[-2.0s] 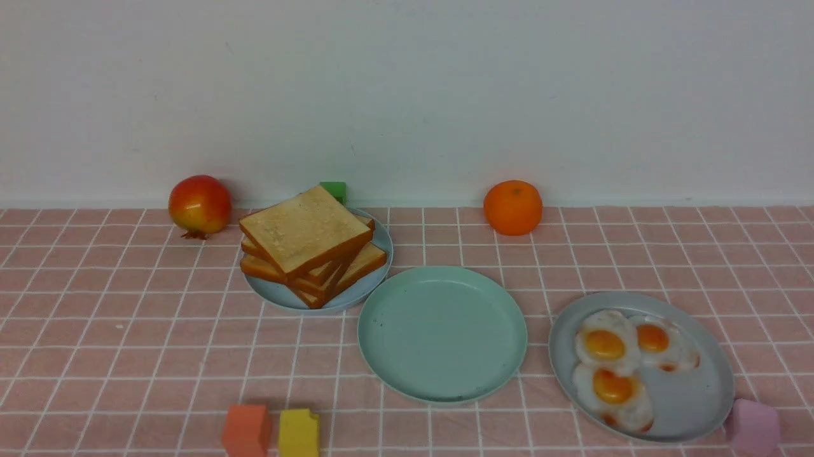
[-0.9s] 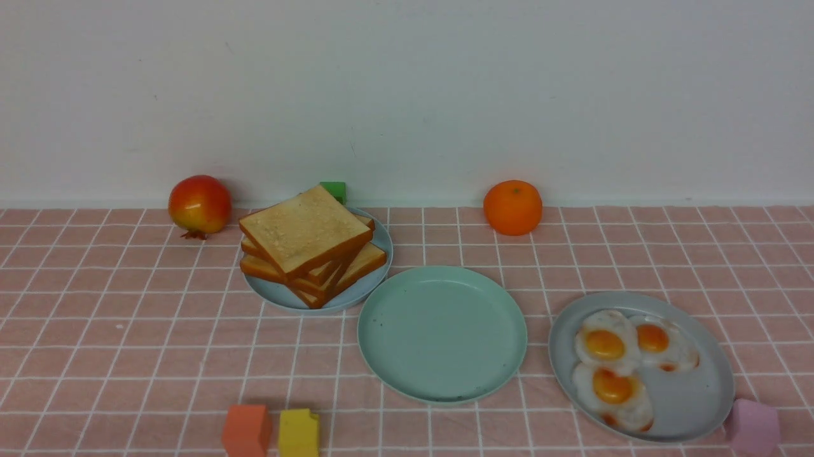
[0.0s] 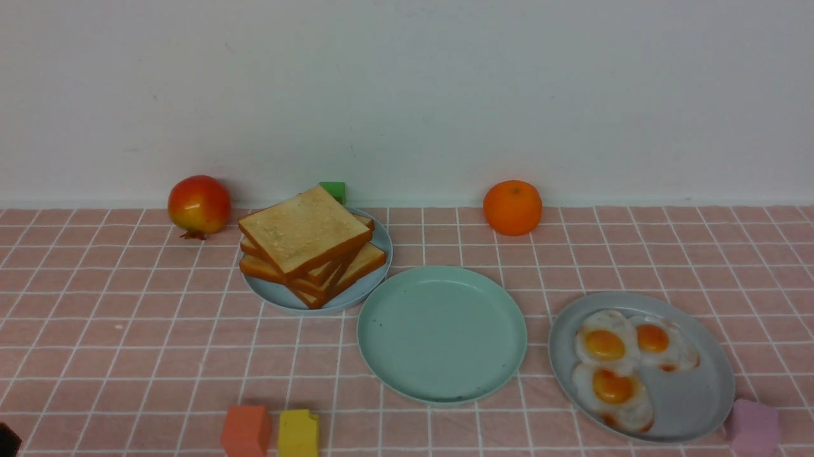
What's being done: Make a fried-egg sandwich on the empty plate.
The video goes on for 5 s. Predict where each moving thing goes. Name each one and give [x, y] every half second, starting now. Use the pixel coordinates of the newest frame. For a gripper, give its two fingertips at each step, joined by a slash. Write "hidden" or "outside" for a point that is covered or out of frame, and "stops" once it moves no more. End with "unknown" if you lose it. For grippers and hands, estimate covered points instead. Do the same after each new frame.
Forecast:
toast slice: [305, 231] [305, 231] [305, 231] [305, 231] [306, 231] [308, 230] [311, 229] [294, 203] [396, 264] [436, 312] [433, 323]
robot's left gripper: outside outside outside [129, 272]/[154, 257] [202, 221]/[224, 205] [230, 241]/[259, 219] [248, 229]/[265, 215] [240, 201]/[245, 197] [345, 219]/[350, 216] [398, 277]/[404, 277] [372, 277]/[397, 275]
robot's right gripper: outside outside outside [801, 277]/outside [613, 393]/[636, 388] [588, 390]/[608, 385] [588, 390]/[607, 384] [588, 392]/[608, 386] [655, 393]/[677, 393] [686, 386]/[709, 388] [680, 358]/[719, 366]

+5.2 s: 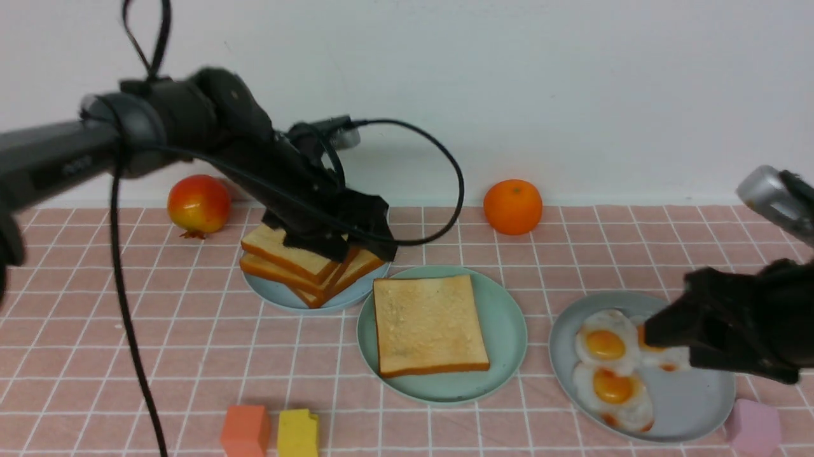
fried egg: [607, 341] [607, 341] [607, 341] [608, 342] [612, 343] [616, 341] [631, 330] [560, 294] [480, 288] [439, 312] [441, 318]
fried egg: [613, 394] [613, 394] [613, 394] [618, 394] [632, 396] [641, 398] [644, 402] stops
grey plate: [641, 367] [641, 367] [641, 367] [645, 368] [654, 370] [660, 371] stops
pink block: [753, 427] [753, 427] [753, 427] [756, 427] [764, 428] [770, 430] stops
robot's left gripper: [351, 256]/[397, 254] [317, 230]/[369, 226] [291, 279]/[343, 276] [290, 279]/[343, 277] [290, 281]/[342, 279] [290, 282]/[343, 280] [290, 283]/[342, 280] [289, 283]/[342, 280] [275, 277]/[328, 278] [275, 279]/[328, 279] [276, 268]/[331, 264]
robot's right gripper: [644, 334]/[685, 352] [634, 304]/[682, 320] [604, 321]/[661, 352] [588, 343]/[633, 375] [613, 356]/[628, 365] [639, 351]/[650, 354] [661, 325]/[667, 327] [609, 279]/[614, 281] [455, 290]/[458, 292] [454, 307]/[468, 315] [478, 270]/[516, 273]

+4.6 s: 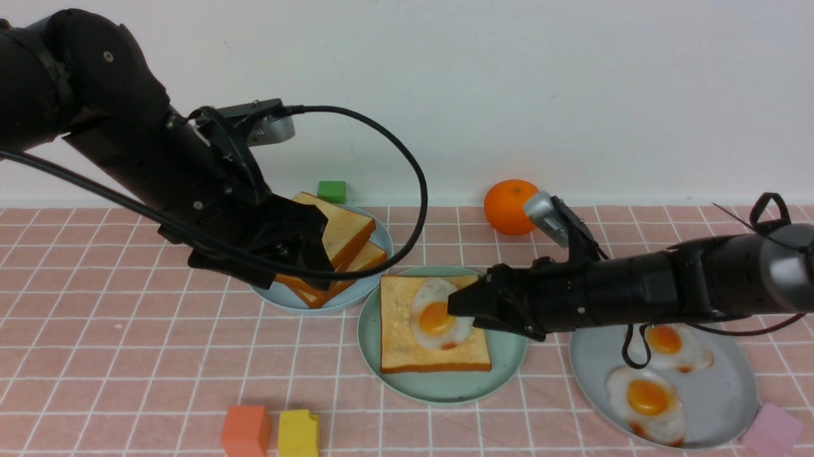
toast slice: [309, 240] [309, 240] [309, 240] [309, 240] [340, 243] [393, 249] [445, 255] [441, 279] [416, 294] [426, 300] [436, 311]
robot's left gripper: [275, 280]/[328, 281] [267, 249]/[321, 240] [222, 216]/[268, 202] [243, 236]/[278, 217] [260, 239]/[269, 234] [259, 179]/[268, 174] [388, 245]/[397, 238] [398, 263]/[408, 254] [369, 309]/[379, 299] [388, 304]/[398, 295] [387, 325]/[405, 307]
robot's right gripper: [448, 304]/[471, 315] [510, 286]/[549, 285] [591, 315]/[636, 309] [551, 309]/[588, 304] [548, 303]/[585, 298] [553, 314]/[589, 308] [588, 300]/[631, 295] [591, 304]/[634, 298] stops

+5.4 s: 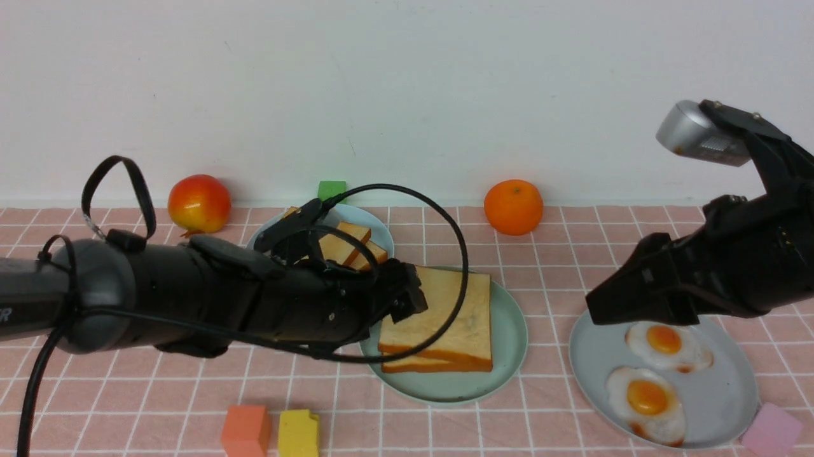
robot's left gripper: [375, 331]/[428, 302] [318, 305]/[335, 304] [300, 291]/[301, 291] outside outside outside outside outside stops
robot's right gripper: [593, 309]/[636, 303] [616, 328]/[642, 321] [794, 324]/[794, 324] outside outside outside outside outside outside outside outside

